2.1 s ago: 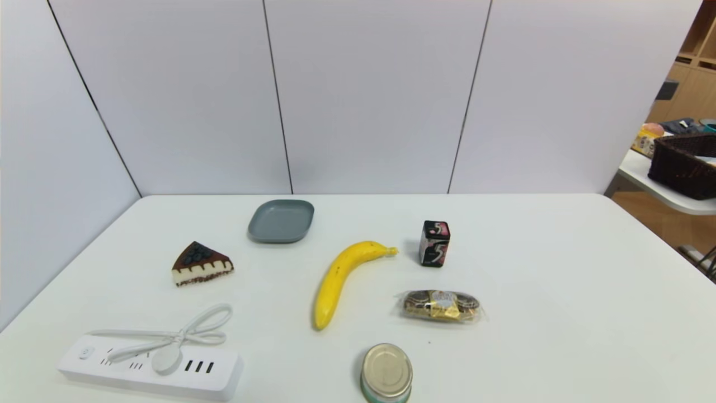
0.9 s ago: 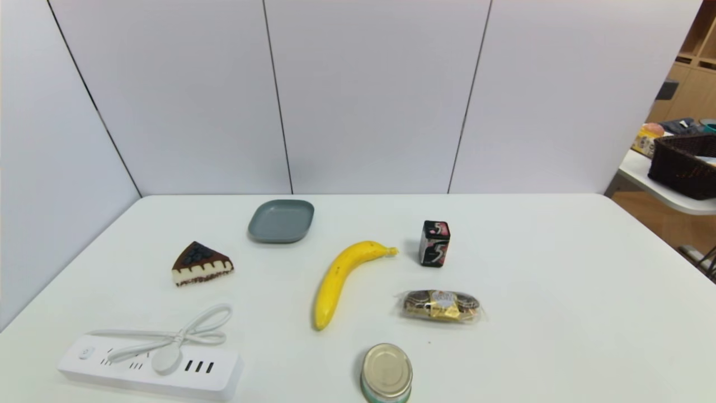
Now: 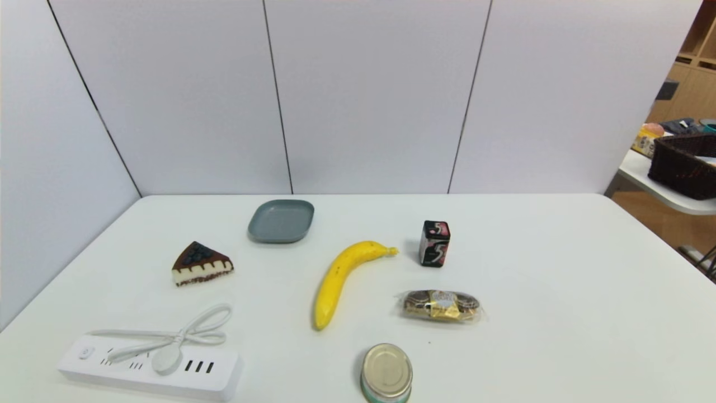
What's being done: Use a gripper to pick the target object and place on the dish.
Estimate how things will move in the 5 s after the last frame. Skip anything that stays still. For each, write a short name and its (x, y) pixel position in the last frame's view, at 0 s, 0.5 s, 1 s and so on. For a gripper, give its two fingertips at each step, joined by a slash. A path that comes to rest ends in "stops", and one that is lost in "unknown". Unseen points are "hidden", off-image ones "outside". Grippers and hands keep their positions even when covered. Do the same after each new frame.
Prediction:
robot's left gripper: outside outside outside outside/(34, 161) (19, 232)/(32, 334) (47, 270)/(34, 374) (87, 290)/(64, 382) (97, 328)/outside (126, 317)/(104, 396) (161, 305)/(147, 374) (158, 327)/(141, 399)

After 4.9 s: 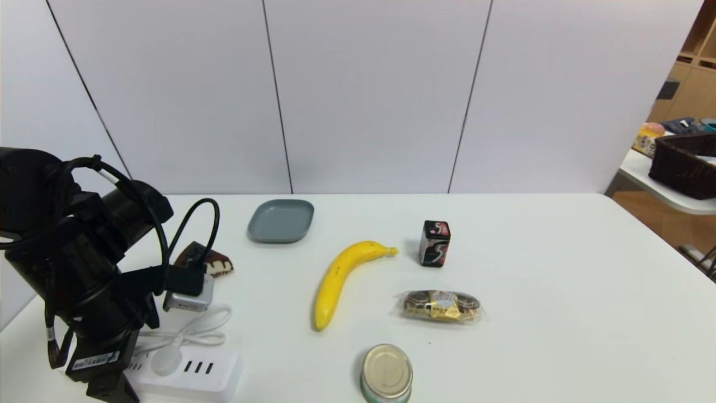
white power strip: (151, 360) (151, 360) (151, 360) (151, 360) (151, 360) (151, 360) (150, 360) (156, 335) (168, 282) (187, 232) (213, 186)
robot's left gripper: (159, 325)/(141, 396) (160, 330)/(143, 402) (162, 335)/outside (176, 329)/(166, 394) (172, 333)/(165, 398) (170, 345)/(164, 387) (166, 351)/(162, 384) (161, 347)/(159, 382) (167, 295)/(169, 328) (195, 212)/(203, 238) (215, 176)/(226, 198)

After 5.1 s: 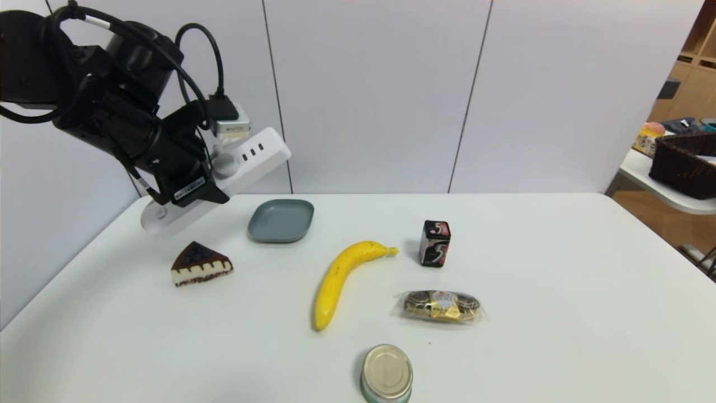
white power strip: (216, 180) (241, 178) (250, 181) (257, 183) (262, 189) (266, 197) (273, 194) (277, 200) (277, 204) (276, 208) (275, 211)
robot's left gripper: (218, 174)/(229, 195) (242, 171)/(253, 190) (254, 176)/(263, 193) (259, 177)/(265, 197) (266, 184)/(269, 204) (268, 194)/(271, 214) (276, 188)/(279, 208) (280, 195)/(283, 214) (280, 196)/(283, 216) (278, 192)/(283, 222) (276, 184)/(284, 220)

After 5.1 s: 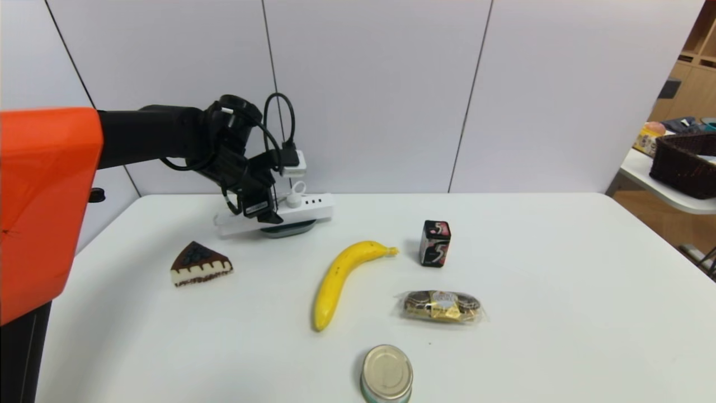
robot's left gripper: (276, 181)/(284, 218) (262, 159)/(279, 197) (223, 143)/(262, 172) (145, 113)/(208, 123) (20, 129)/(103, 138) outside outside outside outside outside outside

